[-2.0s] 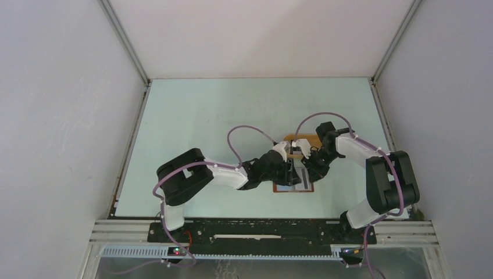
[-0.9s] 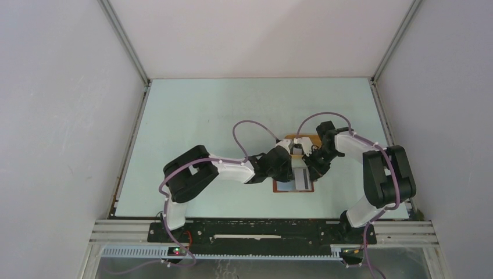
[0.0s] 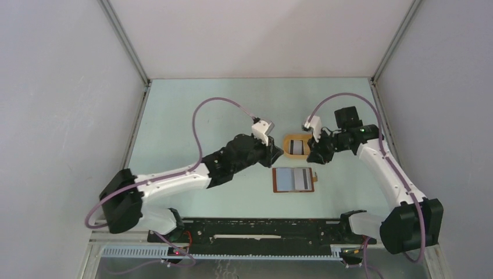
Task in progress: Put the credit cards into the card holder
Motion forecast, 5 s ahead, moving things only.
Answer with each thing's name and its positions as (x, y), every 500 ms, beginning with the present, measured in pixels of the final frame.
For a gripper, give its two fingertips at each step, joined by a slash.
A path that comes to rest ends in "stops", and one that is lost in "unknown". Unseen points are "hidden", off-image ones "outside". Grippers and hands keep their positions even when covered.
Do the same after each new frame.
robot's left gripper: (280, 149)/(282, 151) (261, 130)/(275, 136) (270, 142)/(281, 145) (280, 144)/(289, 146) (283, 147)/(288, 149) (282, 147)/(287, 149) (278, 145)/(284, 146) (281, 144)/(286, 145) stops
robot's right gripper: (308, 160)/(309, 157) (298, 141)/(304, 134) (298, 138)/(307, 139) (295, 140)/(305, 142) (289, 142)/(299, 143) (287, 142)/(296, 143) (287, 142)/(293, 143) (283, 141)/(287, 142) (284, 141)/(288, 142) (288, 142)/(292, 143) (289, 144)/(296, 147)

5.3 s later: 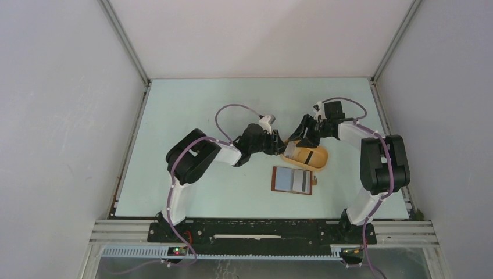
gold card with black stripe: (305, 156) (308, 157) (312, 157) stops
robot's left gripper: (283, 147)/(288, 148) (285, 148)/(290, 149) (286, 149)/(291, 151) (286, 149)/(292, 151) (284, 146)/(290, 149) (277, 125)/(285, 129) (265, 115)/(280, 126) (273, 146)/(284, 149) (278, 143)/(285, 144) (282, 148)/(289, 149) (285, 149)/(285, 149)
robot's right gripper: (289, 139)/(297, 145) (291, 140)/(298, 145) (294, 143)/(300, 147) (300, 145)/(303, 147) (304, 138)/(307, 139) (311, 133)/(321, 126) (307, 147)/(319, 141) (311, 151)/(324, 152) (310, 152)/(324, 154) stops

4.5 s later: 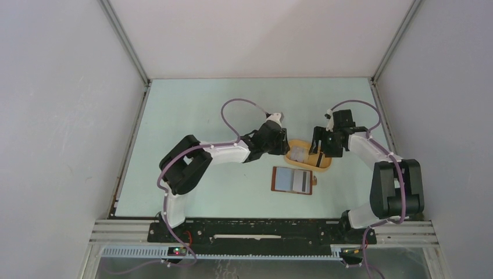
gold card with black stripe: (316, 159) (315, 157) (314, 156) (307, 154) (298, 153) (300, 153) (301, 153) stops
robot's right gripper: (310, 153)/(325, 156) (308, 154)/(325, 156) (305, 152)/(323, 156) (298, 148)/(312, 152) (293, 147)/(305, 152) (291, 147)/(302, 153) (292, 146)/(302, 153) (292, 148)/(300, 154) (295, 149)/(299, 152) (303, 152)/(305, 153) (306, 151)/(306, 151)

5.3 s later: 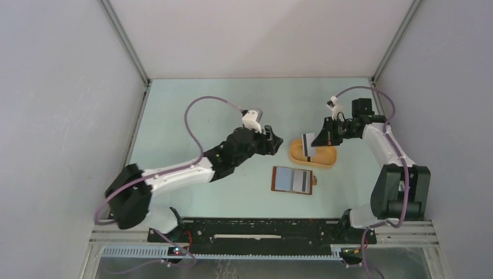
brown card holder: (293, 180) (293, 180) (293, 180) (293, 180) (293, 180) (293, 180) (292, 179) (291, 175) (287, 167) stops
orange oval tray: (313, 153) (313, 153) (312, 153) (314, 147) (316, 141) stops
white card with black stripe: (310, 144) (304, 175) (311, 160) (306, 164) (301, 168) (300, 166) (306, 157) (310, 156) (310, 157) (305, 153) (305, 143)
gold card with black stripe: (305, 154) (305, 154) hidden hidden hidden (310, 138) (310, 138) (310, 138) (310, 138) hidden hidden
robot's left gripper: (269, 137)/(281, 140) (247, 162)/(258, 167) (240, 163)/(256, 170) (252, 171)/(263, 176) (258, 184)/(267, 187) (278, 184)/(286, 197) (301, 181)/(303, 198) (301, 179)/(302, 189) (290, 165)/(294, 175) (257, 153)/(269, 164) (240, 146)/(256, 156)
robot's right gripper: (312, 145)/(312, 145) (305, 174)/(305, 174) (313, 160)/(313, 160) (317, 149)/(317, 149) (300, 176)/(300, 176) (306, 164)/(306, 164) (313, 158)/(313, 158) (315, 158)/(315, 158) (316, 156)/(316, 156) (306, 156)/(306, 156) (307, 142)/(307, 142)

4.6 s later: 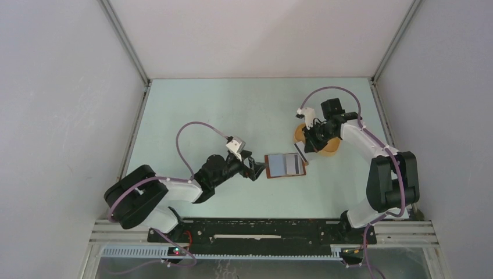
white card with black stripe: (303, 152) (306, 140) (307, 138) (293, 153) (293, 156) (292, 157) (291, 160) (290, 162) (289, 163) stops
robot's left gripper: (253, 153)/(266, 163) (237, 145)/(253, 155) (243, 157)/(256, 162) (253, 165)/(262, 166) (257, 169)/(264, 169) (261, 169)/(267, 169) (263, 169)/(269, 168) (265, 168)/(270, 168) stops
robot's right gripper: (305, 151)/(305, 151) (309, 141)/(309, 141) (309, 138)/(309, 138) (298, 156)/(298, 156) (296, 155)/(296, 155) (295, 157)/(295, 157) (293, 159)/(293, 159) (292, 160)/(292, 160) (292, 162)/(292, 162) (290, 164)/(290, 164) (287, 165)/(287, 165)

